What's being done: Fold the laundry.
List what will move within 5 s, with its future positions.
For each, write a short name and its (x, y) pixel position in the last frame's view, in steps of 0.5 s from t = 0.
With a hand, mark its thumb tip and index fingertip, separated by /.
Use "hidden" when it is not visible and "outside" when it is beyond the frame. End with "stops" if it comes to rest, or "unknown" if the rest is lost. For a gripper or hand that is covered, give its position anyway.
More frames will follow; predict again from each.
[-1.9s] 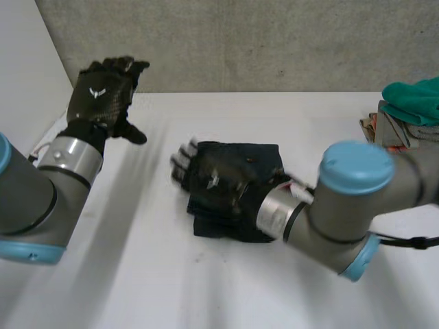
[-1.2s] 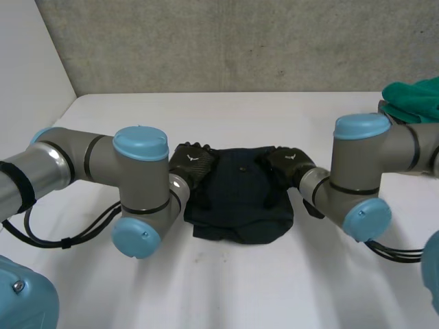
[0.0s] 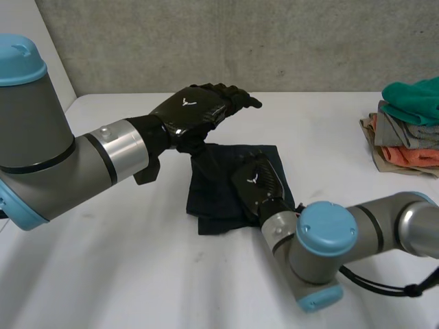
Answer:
dark navy shorts: (240, 188) (283, 159) (323, 143) (324, 145) (324, 145) (277, 144) (260, 172) (241, 170) (151, 122) (173, 150) (194, 179)
left robot hand: (216, 177)/(259, 105) (211, 172)/(253, 100) (207, 166)/(248, 93) (213, 177)/(246, 107) (211, 189)/(237, 121) (143, 136)/(152, 58) (130, 147)/(131, 76) (157, 178)/(174, 147) (78, 38)/(87, 15) (103, 83)/(111, 43) (127, 129)/(135, 72)
right robot hand: (239, 195)/(237, 162) outside outside outside (317, 144)/(299, 105) outside (309, 146)/(281, 96) (321, 208)/(309, 146) (332, 198)/(316, 137) (323, 178)/(309, 129) (313, 158)/(303, 120)

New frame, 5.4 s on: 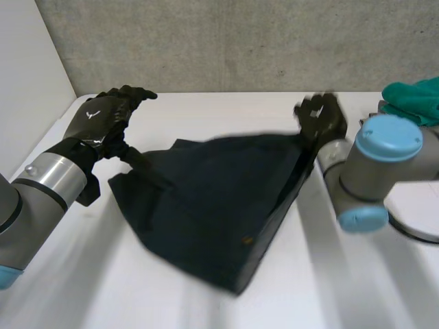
dark navy shorts: (213, 202) (232, 192) (250, 181) (261, 182) (232, 177) (233, 191) (241, 202) (240, 206) (238, 211) (219, 21) (217, 152)
left robot hand: (148, 167)/(154, 96) (158, 181)/(167, 132) (168, 195)/(180, 168) (159, 200)/(172, 177) (123, 155)/(142, 139) (147, 164)/(167, 124) (165, 210)/(182, 168) (156, 225)/(171, 196) (147, 217)/(165, 194) outside (171, 187)/(180, 163)
right robot hand: (305, 141)/(298, 113) (324, 173)/(313, 128) (344, 206)/(328, 143) (303, 240)/(290, 208) (327, 169)/(310, 146) (327, 164)/(309, 123) (315, 205)/(298, 167) (319, 219)/(300, 194) (329, 212)/(309, 192) outside (284, 175)/(273, 154)

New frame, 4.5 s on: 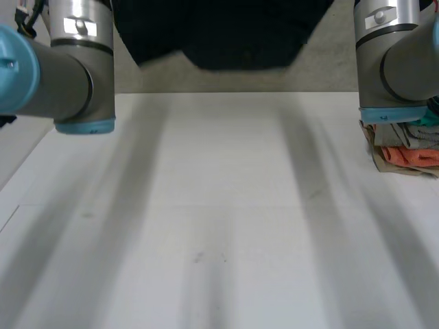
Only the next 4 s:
dark navy shorts: (219, 21) (217, 152) (218, 171) (219, 182) (229, 226) (237, 204) (237, 187) (237, 185) (237, 183)
left robot hand: outside (171, 187)/(180, 163) (153, 220)/(166, 190) (145, 240)/(159, 208) (136, 297)/(156, 266) (154, 191)/(168, 160) (173, 153)/(183, 109) (161, 190)/(172, 138) (149, 207)/(164, 152)
right robot hand: outside (284, 175)/(273, 154) (298, 205)/(285, 182) (309, 221)/(294, 199) (331, 277)/(315, 256) (321, 201)/(308, 178) (301, 163)/(288, 126) (321, 208)/(305, 158) (327, 204)/(313, 172)

